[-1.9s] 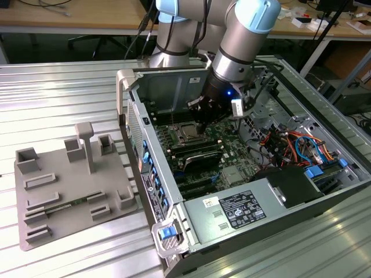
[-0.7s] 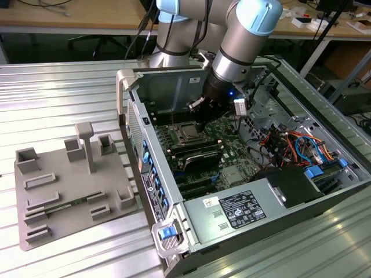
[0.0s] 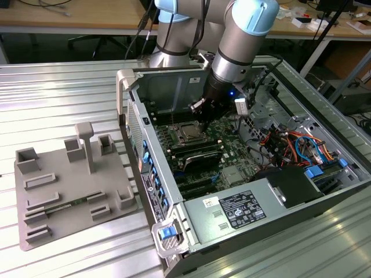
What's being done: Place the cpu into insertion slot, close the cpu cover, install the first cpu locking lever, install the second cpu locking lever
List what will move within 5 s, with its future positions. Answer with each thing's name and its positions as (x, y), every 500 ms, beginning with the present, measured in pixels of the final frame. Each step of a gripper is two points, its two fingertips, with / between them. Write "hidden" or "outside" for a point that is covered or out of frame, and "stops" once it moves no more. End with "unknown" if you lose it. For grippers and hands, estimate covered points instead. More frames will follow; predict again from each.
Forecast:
gripper: (204, 127)/(204, 127) (204, 127)/(204, 127) (205, 123)/(205, 123) (201, 123)/(201, 123) (194, 124)/(193, 124) (188, 125)/(188, 125) (179, 127)/(179, 127) (178, 125)/(177, 125) (176, 121)/(176, 121) (173, 118)/(173, 118) (171, 114)/(171, 114)

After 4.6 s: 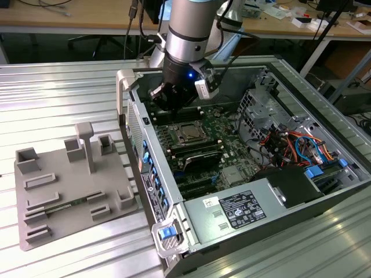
metal cpu locking lever: (172, 118) (172, 118) (172, 118) (173, 118) (174, 118) (178, 118) (181, 118) stops
gripper: (172, 117)/(172, 117) (170, 114)/(170, 114) (169, 110)/(169, 111) (167, 109)/(167, 109) (171, 107)/(171, 107) (174, 107)/(174, 107) (175, 107)/(175, 107) (175, 109)/(175, 109) (179, 111)/(179, 111) (181, 113)/(181, 113) (183, 114)/(183, 115)

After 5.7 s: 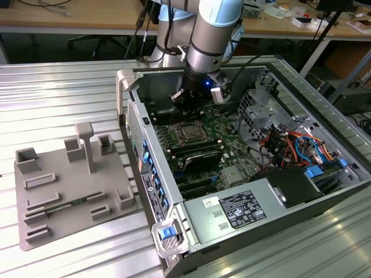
gripper: (187, 116)/(187, 116) (189, 117)/(189, 117) (190, 118)/(190, 118) (191, 119)/(191, 119) (192, 119)/(192, 120) (193, 120)/(193, 120) (193, 119)/(193, 119) (194, 115)/(194, 115) (197, 114)/(196, 114) (200, 121)/(200, 121) (202, 121)/(202, 121)

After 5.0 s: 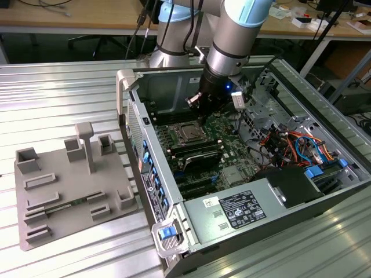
gripper: (202, 121)/(202, 121) (202, 120)/(202, 120) (202, 120)/(202, 120) (202, 120)/(202, 120) (202, 120)/(202, 120) (204, 122)/(204, 122) (207, 126)/(207, 126) (209, 133)/(209, 133) stops

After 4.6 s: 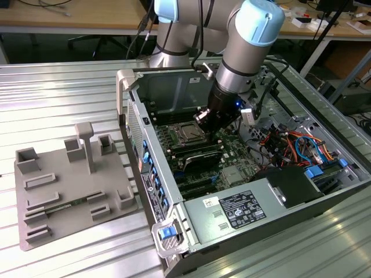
gripper: (210, 135)/(209, 135) (209, 136)/(209, 136) (209, 136)/(209, 136) (205, 137)/(205, 137) (199, 138)/(199, 138) (195, 139)/(195, 139) (190, 141)/(190, 141) (183, 141)/(183, 141) (180, 141)/(180, 141) stops

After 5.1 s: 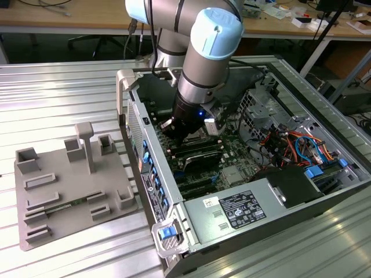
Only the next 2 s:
gripper: (179, 141)/(179, 141) (180, 142)/(179, 142) (182, 142)/(182, 142) (190, 140)/(190, 140) (195, 136)/(195, 137)

